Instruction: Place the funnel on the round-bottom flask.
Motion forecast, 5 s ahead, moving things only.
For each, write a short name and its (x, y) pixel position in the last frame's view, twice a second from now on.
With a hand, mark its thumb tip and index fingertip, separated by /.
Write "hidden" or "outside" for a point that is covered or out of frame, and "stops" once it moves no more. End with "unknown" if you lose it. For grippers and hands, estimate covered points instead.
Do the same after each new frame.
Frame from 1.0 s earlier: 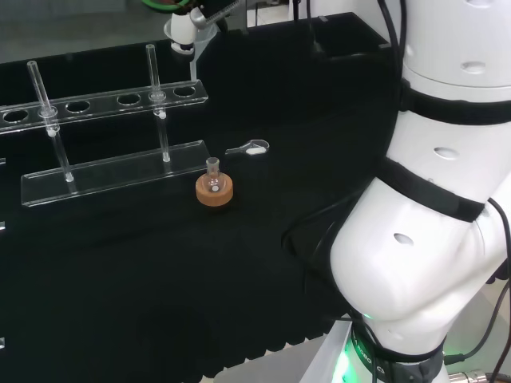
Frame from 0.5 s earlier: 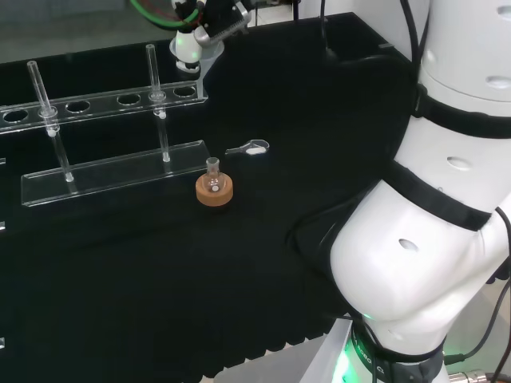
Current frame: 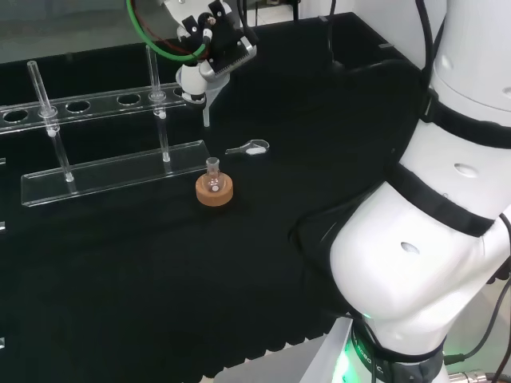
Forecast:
translucent plastic funnel: (204, 92) (202, 109) (202, 126) (206, 124) (208, 125) (208, 130) (208, 134) (211, 138) (213, 141) (213, 144) (212, 147)
five-fingered robot hand: (196, 106)/(222, 75) (195, 123)/(220, 92) (195, 139)/(218, 110) (198, 137)/(222, 109) (201, 138)/(224, 110) (201, 143)/(224, 115) (201, 147)/(224, 119) (204, 150)/(226, 123) (206, 154)/(228, 126) (206, 157)/(228, 129) (206, 160)/(227, 132)

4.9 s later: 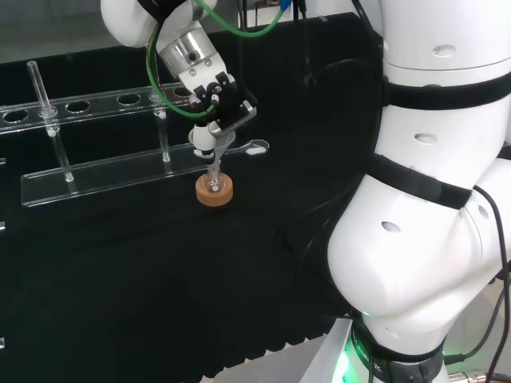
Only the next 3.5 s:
five-fingered robot hand: (206, 160)/(227, 132) (205, 160)/(226, 132) (207, 161)/(226, 132) (208, 160)/(228, 130) (208, 159)/(229, 129) (206, 159)/(230, 129) (199, 154)/(234, 123) (201, 142)/(247, 114)

